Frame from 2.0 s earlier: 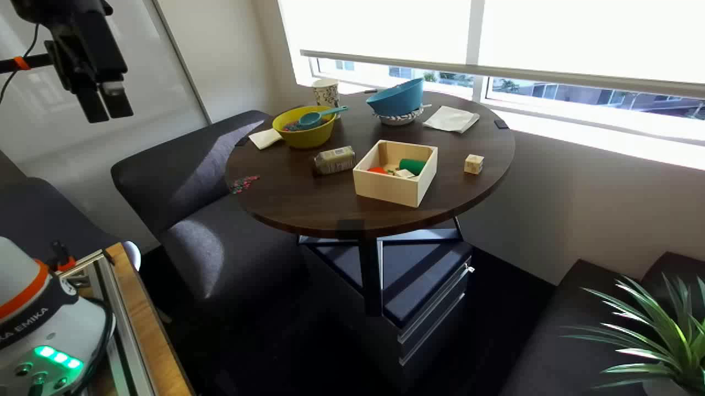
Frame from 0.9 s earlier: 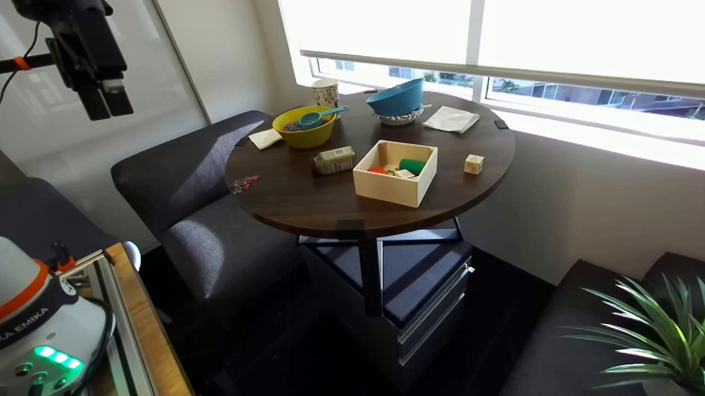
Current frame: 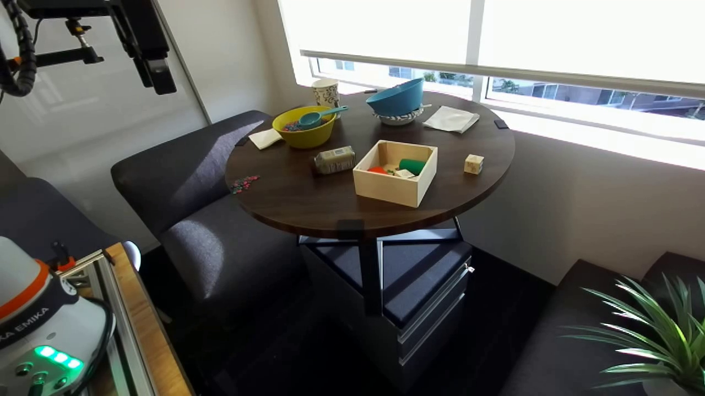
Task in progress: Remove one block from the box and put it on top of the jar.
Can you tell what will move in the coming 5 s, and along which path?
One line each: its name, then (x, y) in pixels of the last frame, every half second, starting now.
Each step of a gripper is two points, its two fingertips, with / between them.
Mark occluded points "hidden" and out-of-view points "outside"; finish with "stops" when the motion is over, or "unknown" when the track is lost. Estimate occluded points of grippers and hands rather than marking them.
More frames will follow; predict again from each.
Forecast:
gripper: (167, 93)/(154, 88) (183, 85)/(177, 79) (227, 77)/(234, 65) (231, 74)/(239, 63) (253, 74)/(258, 51) (279, 82)/(282, 53) (320, 87)/(329, 56) (350, 108)/(363, 77) (359, 130)/(375, 102) (386, 149)/(399, 126) (396, 156)/(406, 140)

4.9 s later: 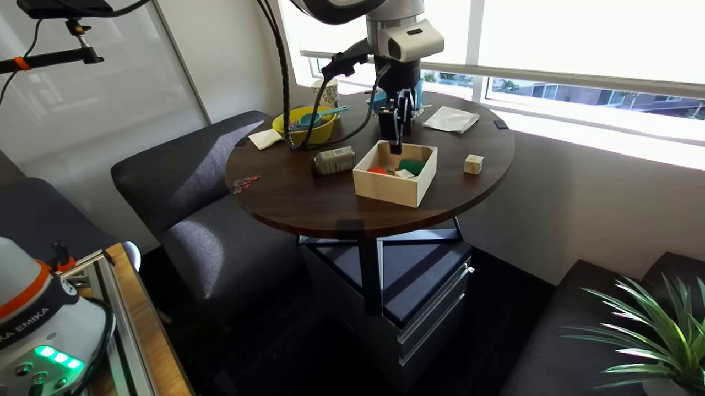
gripper: (396, 154)/(405, 138) (397, 168)/(406, 153) (393, 170)/(400, 157) (393, 172)/(399, 161) (396, 176)/(397, 174) (405, 150)/(406, 148) (401, 161)/(412, 147) (404, 173)/(422, 152) (412, 178)/(427, 157) (400, 186)/(408, 173) (389, 181)/(393, 169)

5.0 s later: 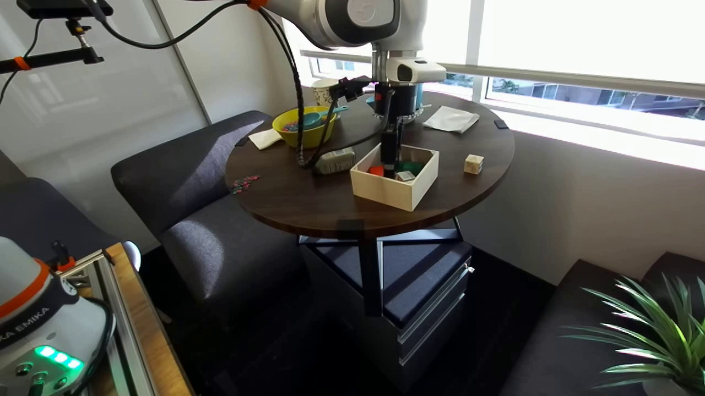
gripper: (389, 181)/(393, 169) (389, 183)/(390, 179) (387, 168)/(388, 167) (387, 161)/(385, 154) (392, 181)/(381, 164) (391, 184)/(380, 163) (389, 165)/(376, 145) (411, 173)/(399, 153) (402, 185)/(394, 164) (392, 191)/(387, 179) (393, 178)/(393, 178)

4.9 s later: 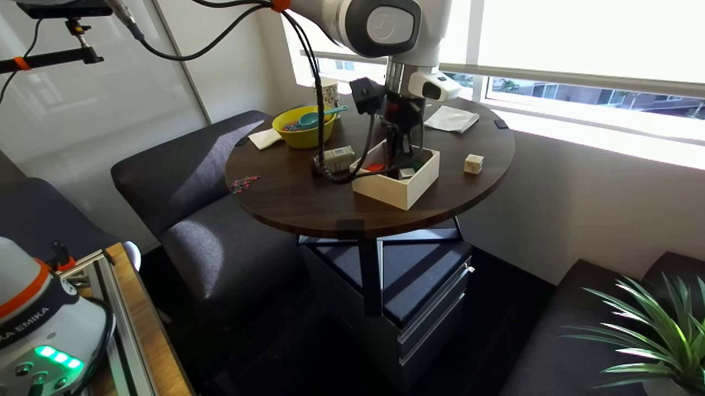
light wooden block: (407, 176) (410, 174) (409, 174) (408, 176) (413, 175) (421, 173) (414, 166) (386, 152) (358, 137) (333, 138) (335, 147)
open wooden box: (395, 174) (395, 174) (395, 174) (396, 176) (404, 174) (412, 171) (418, 169) stops
green cylinder block: (410, 166) (410, 166) (409, 166) (409, 168) (416, 167) (424, 165) (430, 164) stops
orange block: (374, 171) (374, 171) (374, 171) (375, 171) (383, 170) (391, 167) (397, 166) stops
gripper: (392, 180)/(391, 179) (400, 169)/(400, 167) (404, 166)/(403, 162) (411, 172)/(406, 156) (403, 188)/(398, 167) (411, 190)/(408, 175) (421, 185)/(419, 175) (415, 164)/(411, 156) (371, 128)/(364, 120) (329, 149)/(321, 142) (336, 154)/(329, 148)

